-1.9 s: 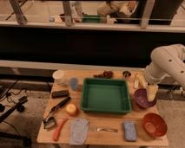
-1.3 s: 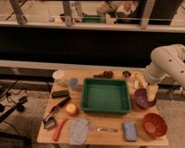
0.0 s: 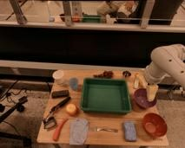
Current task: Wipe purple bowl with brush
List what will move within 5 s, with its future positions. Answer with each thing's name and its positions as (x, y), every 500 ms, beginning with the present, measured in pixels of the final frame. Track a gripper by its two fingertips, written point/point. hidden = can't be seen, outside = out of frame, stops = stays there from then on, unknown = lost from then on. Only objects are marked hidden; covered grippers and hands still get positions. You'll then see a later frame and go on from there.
robot's right gripper: (149, 97)/(138, 73) (149, 97)/(138, 73) (149, 97)/(138, 73) (146, 99)/(135, 74) (136, 102)/(123, 77) (126, 108)/(110, 82) (126, 108)/(110, 82) (125, 108)/(110, 82) (125, 108)/(110, 82) (120, 109)/(103, 84) (100, 109)/(81, 85)

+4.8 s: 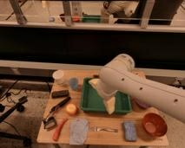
robot's right gripper: (109, 109)/(90, 85) (89, 107)/(69, 85) (86, 106)/(66, 85) (83, 107)/(63, 86) (68, 108)/(46, 89) (62, 110)/(43, 90) (61, 110)/(43, 92) (58, 112)/(41, 93) (52, 115)/(34, 98) (53, 113)/(36, 99) (56, 113)/(40, 98)

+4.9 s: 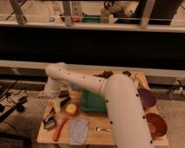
robot's right gripper: (55, 113)/(39, 98) (56, 112)/(42, 96) (58, 113)/(43, 98) (61, 113)/(48, 98) (62, 113)/(48, 98) (61, 113)/(48, 97) (61, 113)/(48, 97) (60, 114)/(47, 98) (60, 114)/(46, 99) (57, 113)/(46, 102) (53, 111)/(48, 107)

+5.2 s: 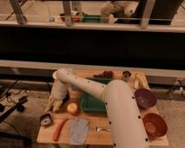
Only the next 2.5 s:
black-handled dish brush: (53, 111) (52, 109) (51, 107) (59, 104) (70, 100) (75, 98)
robot's right gripper: (52, 109)/(50, 108) (49, 107)/(48, 106) (47, 105)/(46, 105) (54, 101)/(53, 100) (72, 95)/(71, 94) (73, 95)/(72, 94)

